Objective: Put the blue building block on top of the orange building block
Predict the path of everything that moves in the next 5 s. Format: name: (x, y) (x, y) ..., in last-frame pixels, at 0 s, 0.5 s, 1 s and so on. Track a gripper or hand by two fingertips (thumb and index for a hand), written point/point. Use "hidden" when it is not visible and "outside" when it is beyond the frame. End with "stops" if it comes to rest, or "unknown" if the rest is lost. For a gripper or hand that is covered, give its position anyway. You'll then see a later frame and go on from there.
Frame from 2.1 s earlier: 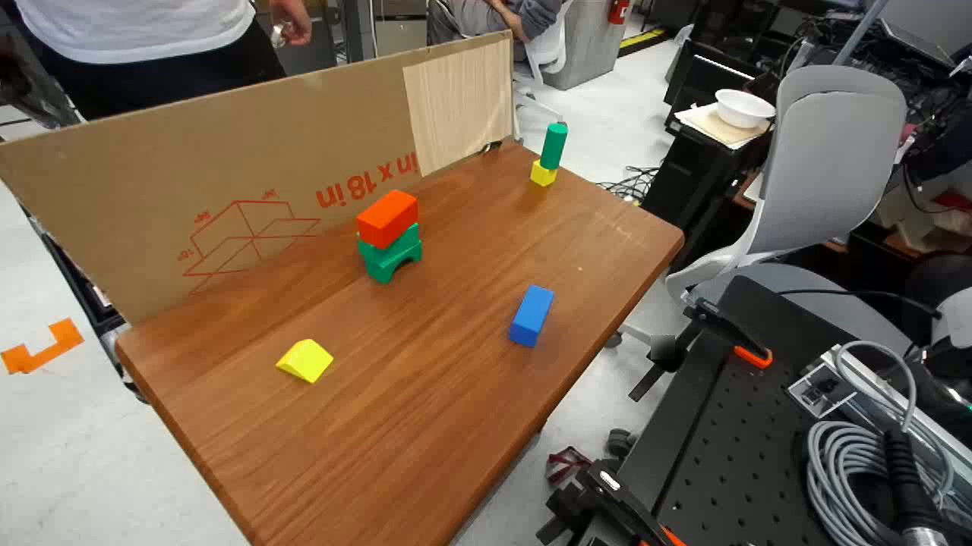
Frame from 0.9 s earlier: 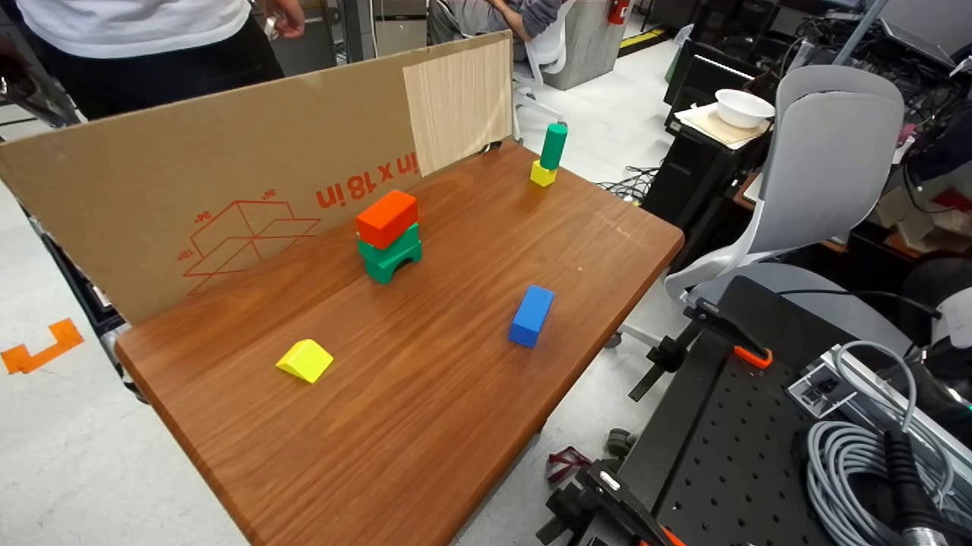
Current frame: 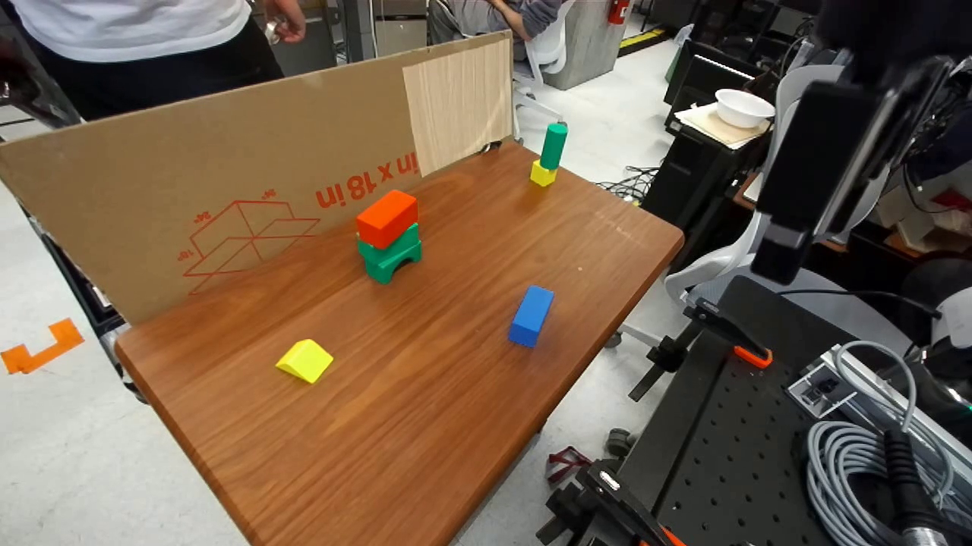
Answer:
blue rectangular block: (532, 315) (532, 315) (532, 315) (532, 315) (532, 315) (532, 315) (532, 315) (530, 315) (527, 313) (524, 266) (521, 190)
human hand on the right: outside (945, 235)/(931, 253) (954, 210)/(922, 241) (963, 214)/(928, 237) (964, 221)/(926, 241) (965, 227)/(927, 246) (961, 243)/(919, 258) (961, 242)/(925, 255) (966, 228)/(946, 240) (966, 194)/(950, 208) (963, 146)/(945, 165)
gripper: (825, 227)/(777, 273) (759, 290)/(711, 339) (710, 321)/(658, 364) (654, 290)/(617, 337) (606, 270)/(571, 319) (584, 273)/(553, 324) (555, 276)/(533, 334) (551, 293)/(533, 353) (547, 307)/(536, 350) (535, 269)/(519, 309) (547, 190)/(519, 223)

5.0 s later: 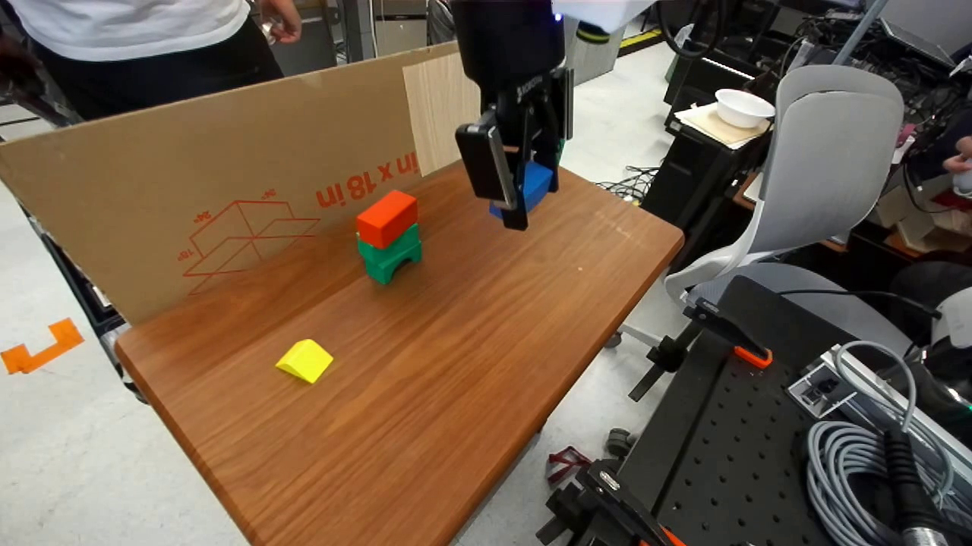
blue rectangular block: (521, 190) (499, 168) (472, 179) (450, 171) (421, 163) (382, 155) (350, 149) (349, 166) (383, 181) (409, 192) (417, 193)
human hand on the left: (30, 79)/(18, 94) (30, 79)/(18, 94) (30, 79)/(18, 94) (28, 79)/(16, 94) (26, 79)/(15, 94) (27, 78)/(16, 93) (41, 71)/(28, 87) (74, 61)/(54, 79) (86, 61)/(67, 78) (89, 62)/(69, 78) outside
human hand on the right: (963, 146)/(945, 165) (963, 122)/(928, 156) (949, 117)/(913, 155) (948, 121)/(909, 158) (952, 121)/(909, 157) (962, 128)/(920, 156) (969, 177)/(949, 187) outside (967, 179)/(948, 200) (961, 170)/(939, 191) (957, 158)/(927, 182)
gripper: (547, 190)/(519, 223) (530, 172)/(492, 199) (504, 183)/(463, 208) (483, 179)/(439, 202) (454, 174)/(408, 197) (414, 160)/(366, 178) (379, 161)/(327, 176) (381, 177)/(327, 194) (415, 188)/(363, 209) (445, 204)/(396, 226) (451, 202)/(403, 224)

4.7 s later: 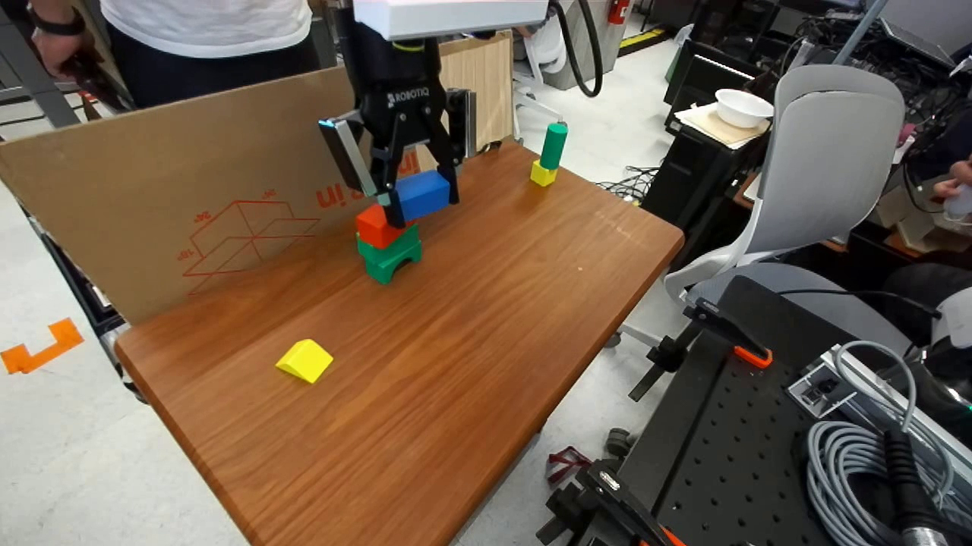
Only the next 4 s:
middle human hand: outside outside outside outside outside (232, 54)/(260, 65) (228, 51)/(249, 61) (225, 47)/(238, 57) (222, 44)/(229, 55)
human hand on the right: (958, 167)/(936, 188) (957, 153)/(923, 180) (955, 140)/(911, 171) (947, 140)/(901, 174) (957, 129)/(912, 163) (966, 123)/(930, 159) outside outside outside
gripper: (450, 202)/(403, 224) (449, 203)/(402, 225) (448, 196)/(400, 218) (444, 198)/(397, 219) (435, 190)/(388, 211) (455, 179)/(386, 209) (500, 163)/(431, 191) (603, 133)/(536, 171) (690, 127)/(632, 182)

